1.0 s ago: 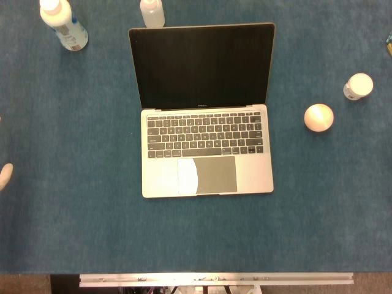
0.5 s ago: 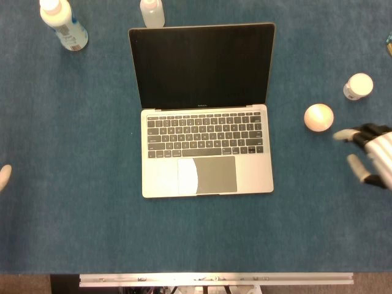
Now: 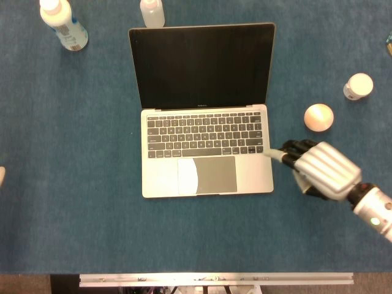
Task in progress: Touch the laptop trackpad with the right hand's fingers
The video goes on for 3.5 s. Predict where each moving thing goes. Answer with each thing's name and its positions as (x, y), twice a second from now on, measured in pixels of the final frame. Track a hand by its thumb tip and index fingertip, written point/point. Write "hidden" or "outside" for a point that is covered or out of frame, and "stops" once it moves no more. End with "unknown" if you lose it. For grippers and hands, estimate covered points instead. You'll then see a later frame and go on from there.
right robot hand: (295, 171)/(265, 153) (273, 189)/(238, 170) (266, 225)/(245, 175) (268, 229)/(248, 179) (269, 230)/(250, 181) (272, 223)/(254, 173) (292, 192)/(279, 138) (366, 153)/(364, 96)

